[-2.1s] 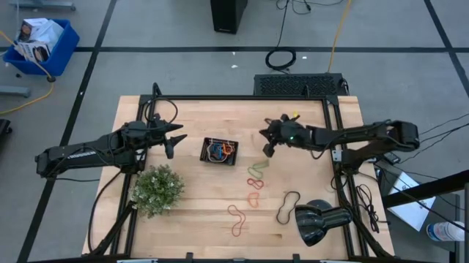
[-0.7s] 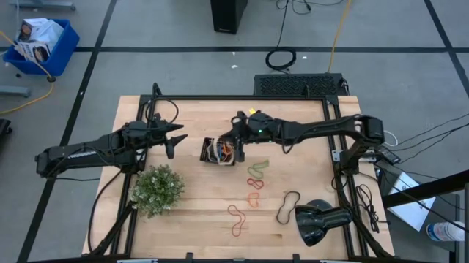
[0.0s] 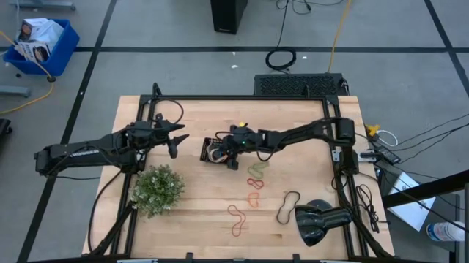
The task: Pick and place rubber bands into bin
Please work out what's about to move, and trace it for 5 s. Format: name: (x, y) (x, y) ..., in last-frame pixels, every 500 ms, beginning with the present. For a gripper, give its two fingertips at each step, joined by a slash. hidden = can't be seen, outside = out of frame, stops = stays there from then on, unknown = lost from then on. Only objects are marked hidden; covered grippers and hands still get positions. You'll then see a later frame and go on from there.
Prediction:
green rubber band: (261, 164) (261, 164) (261, 164) (261, 164) (261, 164) (261, 164) (261, 164) (261, 163) (259, 162) (248, 156) (236, 150)
robot's right gripper: (218, 149)/(218, 149) (218, 149)/(218, 149) (218, 150)/(218, 146) (232, 154)/(232, 147) (254, 162)/(254, 155) (256, 165)/(256, 159) (259, 162)/(259, 158) (259, 163)/(259, 163) (252, 160)/(252, 160) (246, 148)/(246, 148) (236, 137)/(236, 137)

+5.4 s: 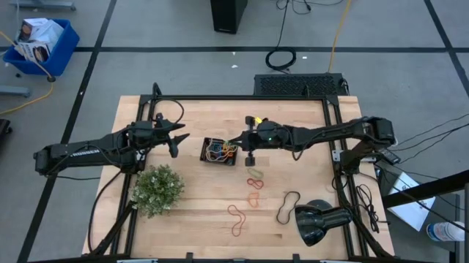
robot's right gripper: (230, 141)/(230, 141) (224, 146)/(224, 146) (225, 150)/(225, 150) (225, 151)/(225, 149) (227, 143)/(228, 135) (236, 150)/(237, 143) (248, 161)/(249, 154) (252, 167)/(254, 161) (251, 170)/(252, 164) (252, 171)/(253, 165) (253, 169)/(253, 168)

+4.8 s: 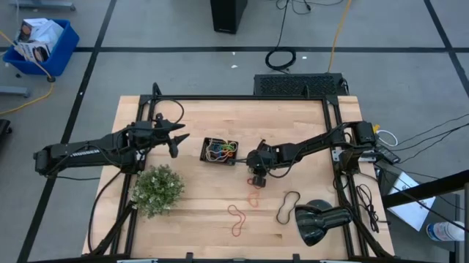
light green rubber band: (255, 172) (256, 170) (249, 164) (238, 157) (226, 149) (219, 153) stops
robot's right gripper: (253, 170)/(254, 167) (253, 169)/(253, 169) (245, 158)/(245, 158) (233, 140)/(233, 140) (221, 142)/(221, 142) (220, 150)/(220, 150) (220, 150)/(220, 149) (222, 152)/(222, 144) (240, 160)/(239, 151) (256, 176)/(256, 169) (263, 181)/(264, 175)

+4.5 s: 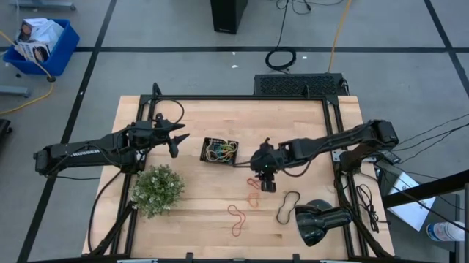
small red rubber band: (255, 183) (255, 183) (255, 183) (255, 184) (256, 184) (254, 181) (244, 168) (234, 155) (225, 150) (222, 154) (223, 154)
robot's right gripper: (256, 176)/(256, 169) (263, 181)/(264, 175) (262, 185)/(262, 180) (260, 186)/(260, 180) (260, 186)/(260, 181) (260, 181)/(260, 180) (254, 170)/(254, 170) (243, 149)/(243, 149) (230, 140)/(230, 140) (226, 151)/(226, 151) (225, 152)/(225, 149)

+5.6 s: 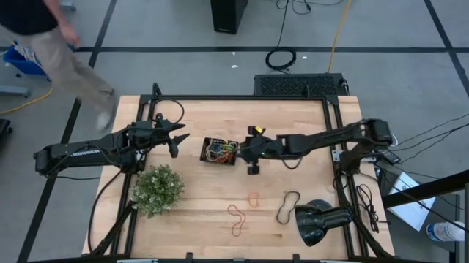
black rubber band: (288, 207) (288, 207) (288, 207) (288, 207) (288, 207) (288, 207) (288, 207) (288, 207) (286, 203) (270, 181) (248, 156)
robot's right gripper: (238, 152)/(238, 145) (269, 182)/(267, 174) (279, 195)/(277, 189) (286, 196)/(282, 190) (290, 195)/(286, 189) (290, 195)/(288, 188) (290, 195)/(288, 189) (290, 193)/(289, 189) (287, 190)/(287, 190) (270, 168)/(270, 168) (257, 144)/(257, 144)

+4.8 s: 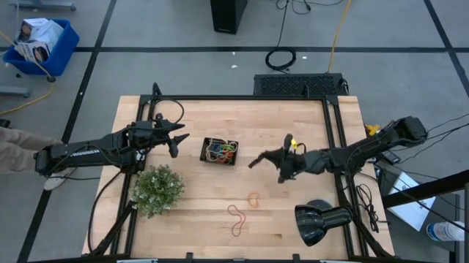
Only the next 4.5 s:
black rubber band: (256, 161) (240, 150) (221, 149) (216, 150) stops
robot's right gripper: (262, 153)/(262, 153) (245, 139)/(245, 139) (221, 140)/(221, 140) (222, 150)/(222, 150) (221, 150)/(221, 150) (220, 150)/(220, 149) (219, 151)/(219, 147) (228, 158)/(228, 150) (245, 178)/(244, 170) (247, 184)/(246, 175)

